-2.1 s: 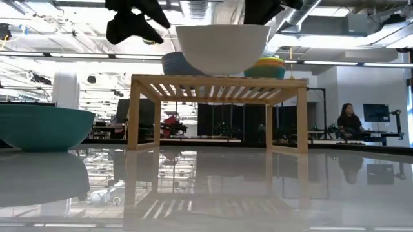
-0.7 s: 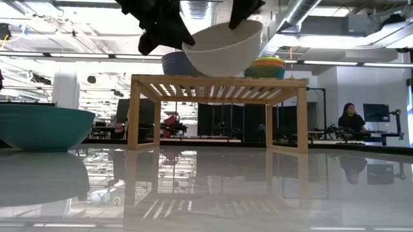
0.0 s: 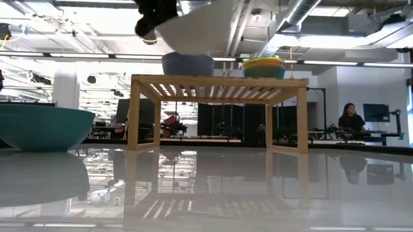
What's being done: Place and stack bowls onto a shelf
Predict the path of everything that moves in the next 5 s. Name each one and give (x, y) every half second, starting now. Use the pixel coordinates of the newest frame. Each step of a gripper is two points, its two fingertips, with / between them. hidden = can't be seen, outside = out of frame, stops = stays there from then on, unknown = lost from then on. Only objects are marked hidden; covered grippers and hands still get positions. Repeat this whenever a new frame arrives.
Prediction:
white bowl: (196, 28) (187, 41) (186, 56) (186, 59) (190, 55) stops
large teal bowl: (42, 127) (42, 127) (42, 127) (42, 127) (42, 127) (42, 127) (42, 127) (42, 127) (72, 113) (122, 47) (170, 17)
robot's left gripper: (186, 36)/(186, 36) (170, 39)/(170, 39) (174, 60)/(175, 59) (162, 47)/(170, 42) (167, 64)/(176, 61) (124, 46)/(130, 42) (64, 95)/(73, 92) (40, 125)/(48, 126) (52, 116)/(52, 116) (109, 40)/(109, 40) (159, 27)/(159, 27)
robot's right gripper: (212, 9)/(216, 12) outside outside (218, 15)/(229, 22) (204, 6)/(216, 17) (204, 1)/(216, 13) outside/(216, 11) outside/(215, 8) outside/(215, 10) (213, 0)/(224, 13) outside

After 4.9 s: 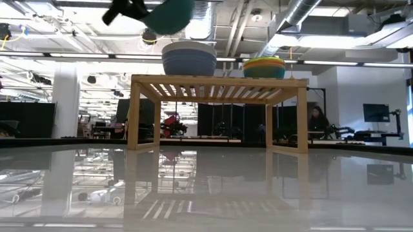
large teal bowl: (168, 15) (174, 27) (180, 38) (185, 50) stops
red bowl: hidden hidden hidden hidden hidden hidden hidden hidden (22, 17) hidden (181, 8)
robot's left gripper: (152, 23)/(152, 23) (167, 43)/(167, 43) (173, 48)/(177, 45) (140, 25)/(147, 21) (56, 39)/(51, 26) outside outside outside (91, 10)/(91, 10) outside (162, 5)/(162, 5)
robot's right gripper: outside outside/(268, 2) outside outside/(265, 4) outside/(249, 6) outside/(249, 3) outside/(250, 4) outside/(250, 4) outside outside outside

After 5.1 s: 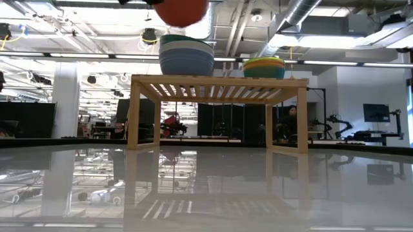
red bowl: (181, 8) (185, 38) (182, 47) stops
robot's left gripper: (164, 12)/(164, 12) (169, 41)/(169, 41) (165, 46)/(167, 45) (166, 32)/(173, 26) (169, 41)/(176, 35) (161, 42)/(168, 38) (165, 27)/(172, 23) (170, 47)/(174, 45) (170, 9)/(173, 7) outside outside

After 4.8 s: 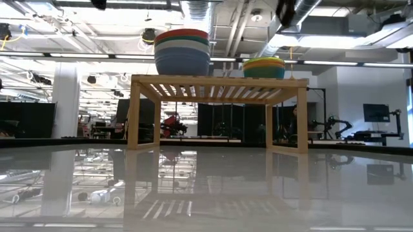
robot's left gripper: outside (115, 6)/(115, 6) (109, 34)/(109, 34) (100, 40)/(100, 40) (100, 52)/(100, 52) (105, 61)/(105, 61) (104, 81)/(104, 81) (106, 86)/(106, 86) stops
robot's right gripper: outside outside (320, 10)/(320, 10) (336, 26)/(336, 26) (340, 44)/(340, 44) (340, 53)/(337, 55) (340, 57)/(337, 59) stops

